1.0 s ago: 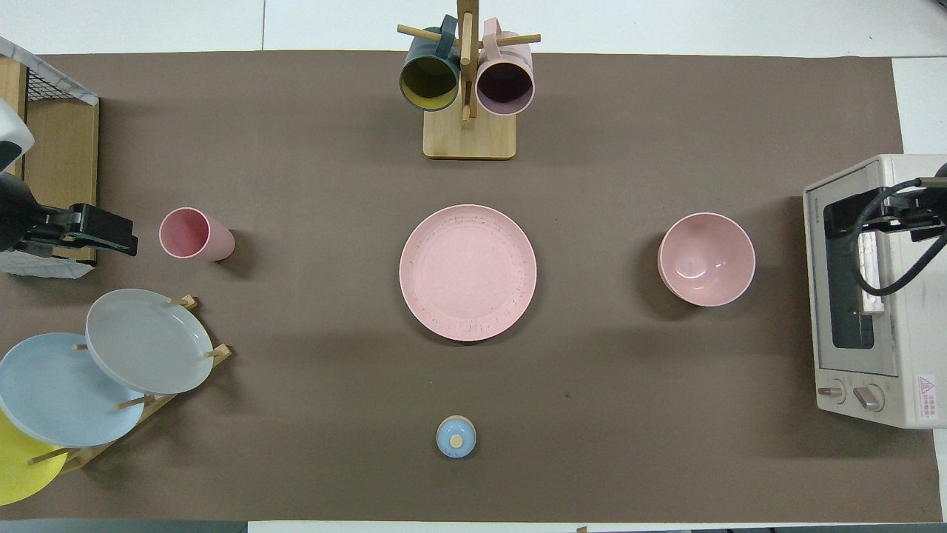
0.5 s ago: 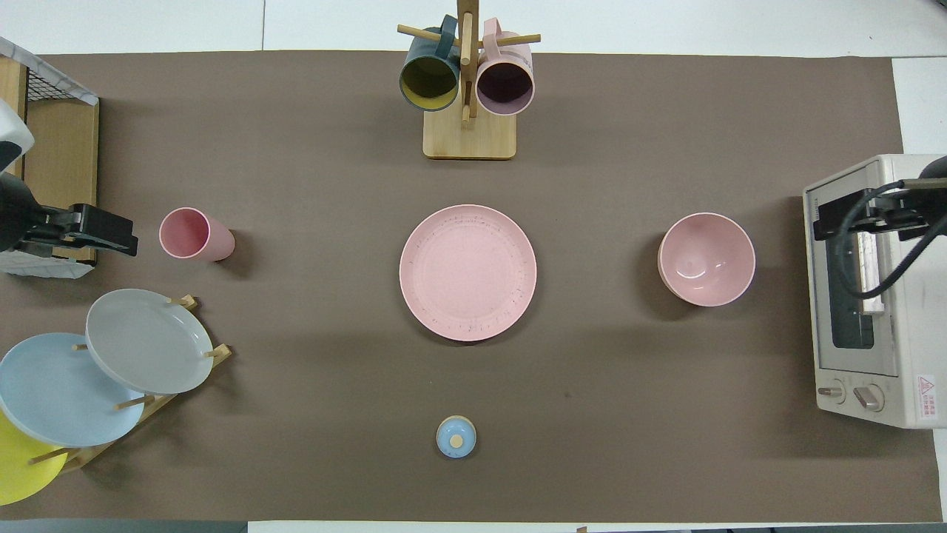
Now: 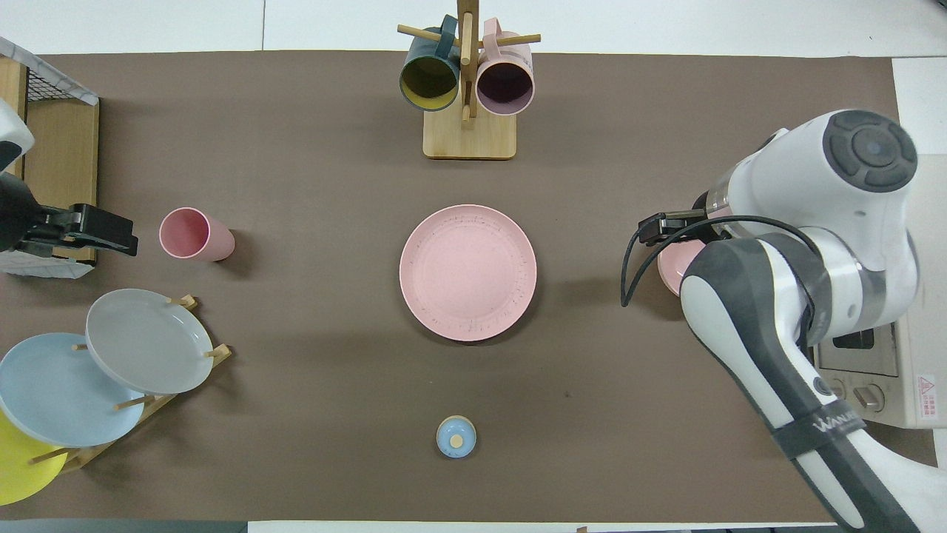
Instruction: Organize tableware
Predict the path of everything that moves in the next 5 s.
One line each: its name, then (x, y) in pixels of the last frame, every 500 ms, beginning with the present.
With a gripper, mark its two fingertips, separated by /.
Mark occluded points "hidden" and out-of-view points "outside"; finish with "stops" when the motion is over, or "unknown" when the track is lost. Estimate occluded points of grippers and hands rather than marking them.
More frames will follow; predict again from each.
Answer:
pink bowl: (706, 259) (706, 259) (706, 259) hidden hidden hidden (473, 264) (470, 270) stops
pink cup: (195, 235) (195, 235) (195, 235) (195, 235) (195, 235) (195, 235) (195, 235) (195, 238) (180, 229) (232, 215) (294, 212)
robot's left gripper: (127, 245)/(46, 246) (129, 245)/(48, 246) (129, 245)/(48, 246) (129, 245)/(48, 246) (140, 223)/(63, 225) (222, 218)/(165, 224) (233, 225)/(177, 232) (228, 237)/(200, 240) (210, 228)/(207, 228) (208, 200)/(204, 201) (400, 210)/(397, 211)
robot's right gripper: (712, 236)/(652, 238) (696, 261)/(642, 262) (681, 273)/(644, 274) (668, 270)/(664, 271) (568, 254)/(565, 254) (437, 283)/(434, 282) (431, 268)/(428, 267) (434, 273)/(430, 273) (458, 242)/(412, 236) (625, 215)/(554, 216) (835, 214)/(754, 217)

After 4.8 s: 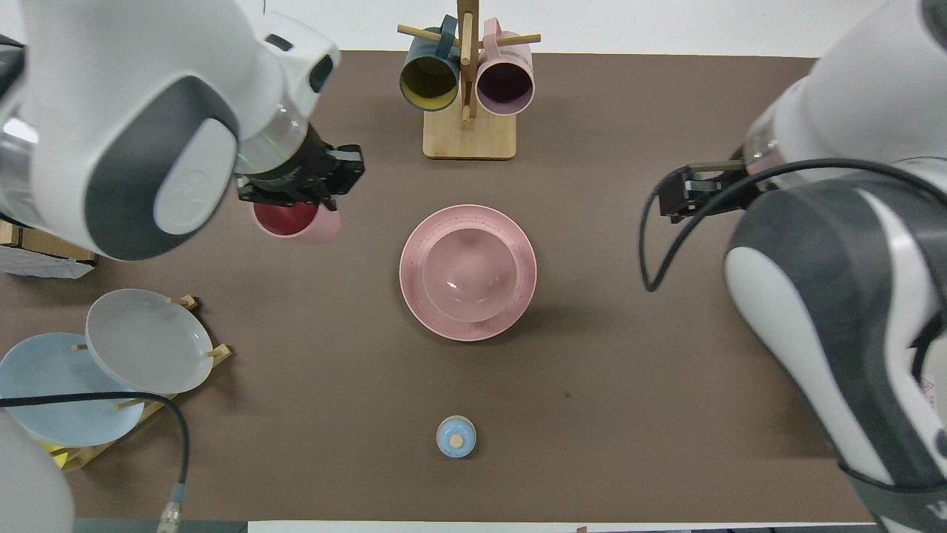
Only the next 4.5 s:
pink cup: (294, 212) hidden hidden hidden hidden hidden (469, 272) stops
robot's left gripper: (331, 201)/(327, 202) (452, 223)/(448, 224) (488, 251)/(485, 252) (493, 262)/(490, 263) (492, 265)/(489, 266) (501, 256)/(469, 267) (420, 204)/(353, 232) (159, 207)/(75, 224) (144, 225)/(66, 235) (131, 239)/(50, 249)
robot's right gripper: (754, 213)/(675, 215) (868, 220)/(787, 221) (865, 252)/(788, 254) (876, 245)/(798, 245) (884, 246)/(807, 245) (891, 245)/(814, 244) (906, 236)/(827, 233) (921, 241)/(839, 238) stops

